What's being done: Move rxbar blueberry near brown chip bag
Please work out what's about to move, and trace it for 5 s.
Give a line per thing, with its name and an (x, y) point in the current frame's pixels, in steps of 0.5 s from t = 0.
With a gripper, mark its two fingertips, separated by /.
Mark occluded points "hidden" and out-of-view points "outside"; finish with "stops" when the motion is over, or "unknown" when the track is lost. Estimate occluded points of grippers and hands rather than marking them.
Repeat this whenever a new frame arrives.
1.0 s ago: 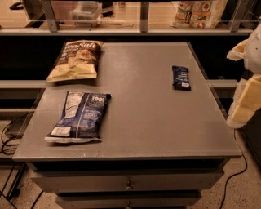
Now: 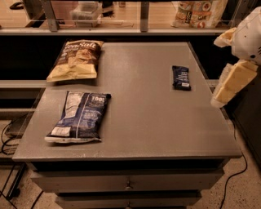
dark blue rxbar: (181, 78) (181, 78) (181, 78) (181, 78) (181, 78) (181, 78) (181, 78) (181, 78) (181, 78) (181, 78) (181, 73)
robot gripper: (216, 104)/(216, 42) (212, 102)/(213, 42) (200, 97)/(206, 42) (188, 92)/(197, 44) (181, 90)/(195, 50) (179, 90)/(194, 51) (174, 90)/(190, 53) (173, 93)/(188, 59) (175, 93)/(187, 65) (177, 85)/(183, 70) (177, 77)/(180, 69)

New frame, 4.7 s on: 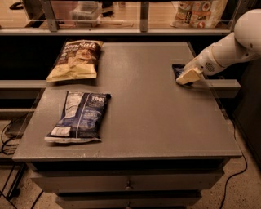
dark blue rxbar: (183, 75) (180, 72) (176, 68) (167, 65) (152, 63) (139, 63) (130, 65) (116, 68) (102, 71) (99, 77) (98, 81)
robot gripper: (179, 81)/(184, 70) (176, 74)/(178, 69) (171, 67)/(170, 64) (161, 61)/(160, 57) (148, 55)/(147, 52) (135, 54)/(134, 50) (124, 59)/(123, 56) (108, 66)/(108, 62) (93, 72)/(93, 68) (88, 78)/(87, 71) (87, 84)/(87, 67)

